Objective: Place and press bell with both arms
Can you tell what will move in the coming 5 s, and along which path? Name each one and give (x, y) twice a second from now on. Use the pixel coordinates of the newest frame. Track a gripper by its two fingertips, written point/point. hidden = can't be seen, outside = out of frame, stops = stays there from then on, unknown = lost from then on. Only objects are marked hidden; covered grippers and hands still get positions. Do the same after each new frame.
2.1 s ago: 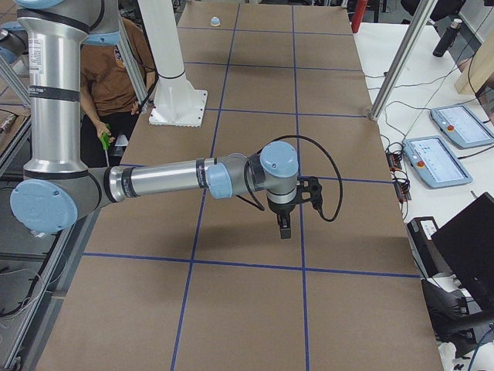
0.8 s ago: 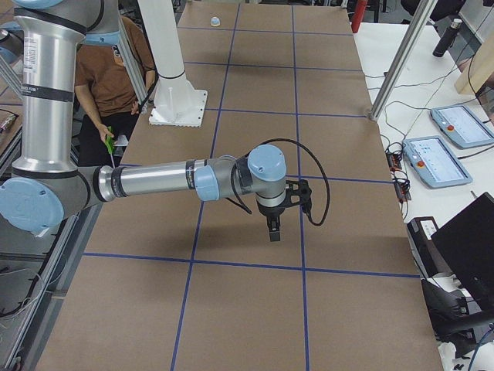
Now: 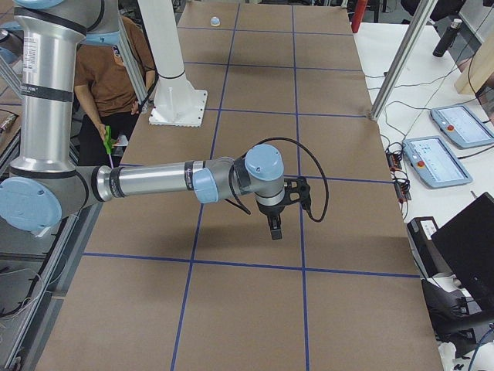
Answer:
robot's left gripper: outside outside (261, 4)/(258, 10) (249, 13)/(246, 19) (232, 12)/(229, 18) (225, 14)/(222, 20) (222, 16)/(219, 22) (221, 17)/(216, 24) stops
robot's right gripper: (273, 208)/(277, 234) (272, 206)/(276, 232) (270, 202)/(274, 227) (268, 200)/(274, 225) (269, 199)/(275, 224) stops

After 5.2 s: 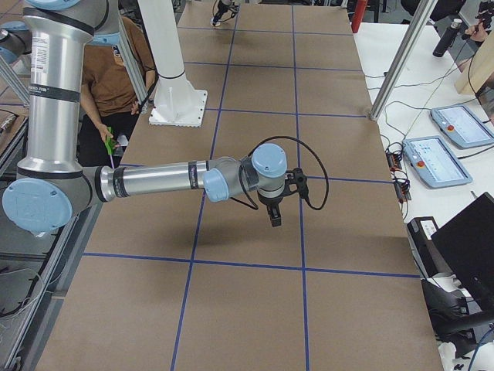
small blue and white bell: (215, 22) (215, 22) (215, 22) (218, 23) (222, 26) (230, 29) (250, 34) (264, 47) (277, 62) (273, 80) (269, 98)
robot's left gripper: (218, 19)/(213, 25) (217, 19)/(212, 25) (216, 20)/(212, 25) (213, 18)/(209, 22) (211, 20)/(207, 23) (226, 28)/(221, 31) (250, 33)/(246, 36) (271, 41)/(268, 45) (277, 55)/(275, 61) (276, 79)/(275, 87) (271, 96)/(270, 105)

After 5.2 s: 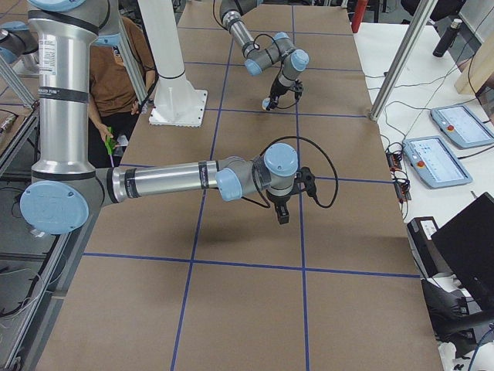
robot's left gripper: (269, 100)/(268, 108) (266, 103)/(264, 112) (265, 105)/(263, 114) (265, 105)/(263, 116) (275, 97)/(273, 109) (288, 72)/(288, 82) (287, 48)/(286, 57) (282, 36)/(280, 44) stops
robot's right gripper: (274, 194)/(281, 218) (274, 195)/(281, 218) (274, 195)/(280, 218) (274, 195)/(281, 218) (280, 188)/(287, 211) (297, 153)/(301, 173) (284, 116)/(286, 131) (272, 106)/(272, 107) (267, 104)/(267, 104) (265, 106)/(265, 106) (264, 108)/(264, 108)

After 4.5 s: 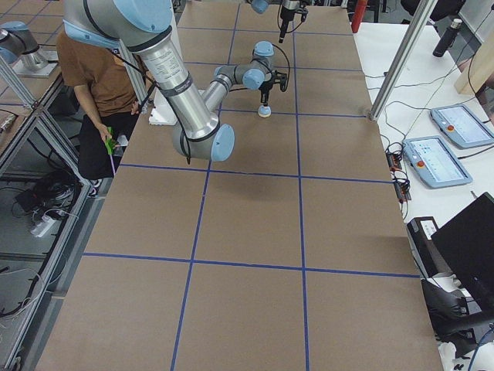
robot's left gripper: (282, 35)/(280, 43) (282, 35)/(279, 43) (282, 34)/(280, 42) (284, 30)/(282, 38) (285, 14)/(282, 21) outside/(280, 4) outside stops
robot's right gripper: (265, 106)/(265, 106) (264, 108)/(264, 108) (263, 107)/(263, 107) (273, 110)/(273, 110) (288, 144)/(288, 144) (285, 196)/(285, 197) (273, 217)/(274, 231) (273, 214)/(275, 240) (268, 218)/(270, 244) stops

